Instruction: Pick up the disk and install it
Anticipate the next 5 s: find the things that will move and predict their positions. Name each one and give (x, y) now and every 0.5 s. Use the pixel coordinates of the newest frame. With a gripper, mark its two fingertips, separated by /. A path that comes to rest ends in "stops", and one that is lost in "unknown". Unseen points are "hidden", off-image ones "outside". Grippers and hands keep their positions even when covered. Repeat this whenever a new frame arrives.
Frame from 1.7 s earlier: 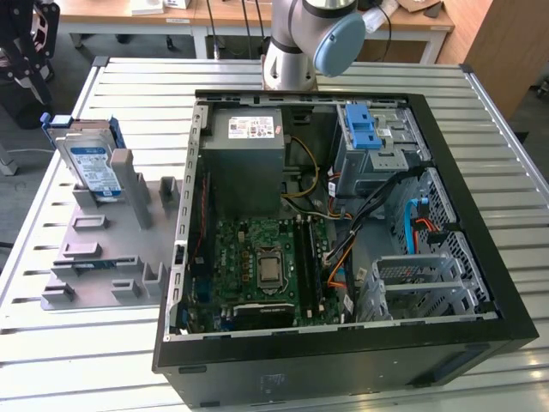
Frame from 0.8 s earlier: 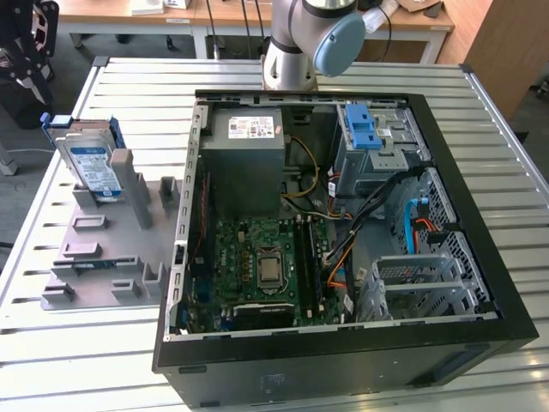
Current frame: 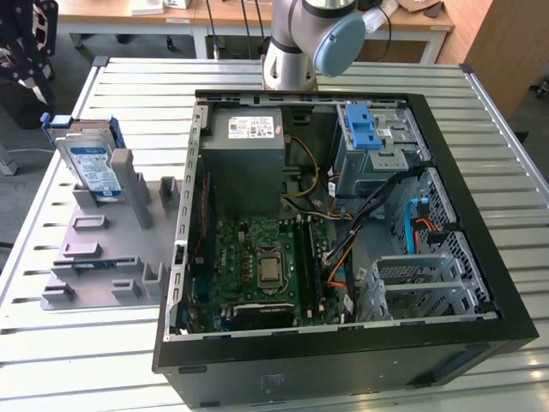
black robot gripper: (48, 103)/(51, 99) (48, 103)/(51, 99) (48, 103)/(51, 99) (48, 103)/(51, 99) (47, 104)/(52, 98) (43, 108)/(56, 95) (38, 115)/(61, 90) (39, 121)/(64, 90) (42, 125)/(66, 92) (46, 130)/(67, 97) (48, 134)/(68, 101)

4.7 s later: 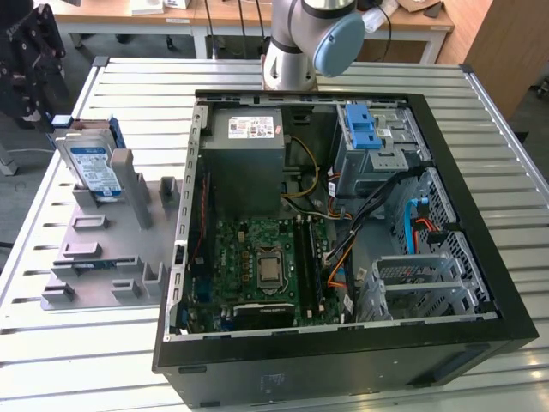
black robot gripper: (47, 132)/(68, 99) (49, 135)/(69, 102) (50, 137)/(70, 105) (52, 140)/(71, 108) (55, 144)/(72, 112) (58, 147)/(75, 116) (61, 149)/(76, 119) (63, 150)/(77, 121) (63, 151)/(78, 122) (64, 153)/(78, 124) (66, 155)/(79, 127)

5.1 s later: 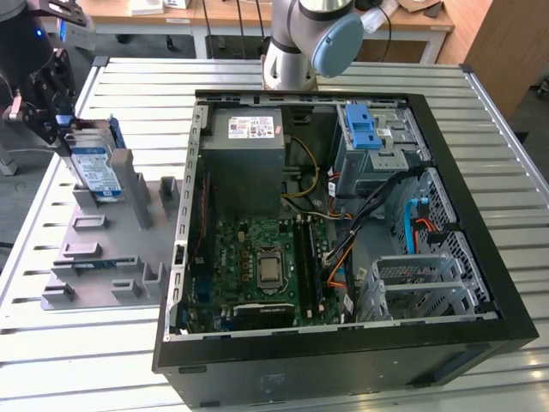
black robot gripper: (66, 155)/(79, 128) (67, 155)/(78, 131) (68, 155)/(77, 133) (68, 155)/(76, 136) (69, 155)/(75, 138) stops

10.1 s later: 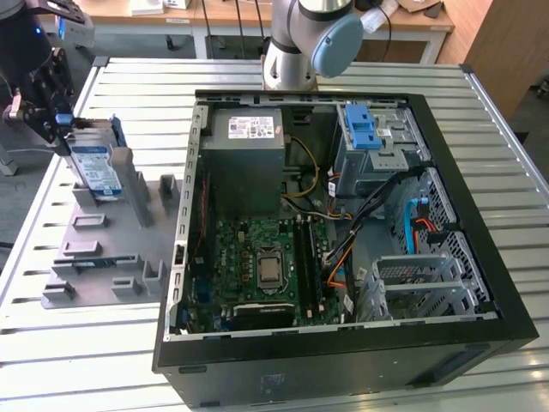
black robot gripper: (64, 155)/(76, 131) (65, 155)/(75, 134) (66, 154)/(74, 137) (68, 154)/(73, 139) (68, 154)/(73, 140) (68, 154)/(73, 140) (66, 150)/(71, 137) (65, 148)/(70, 134) (64, 145)/(69, 132) stops

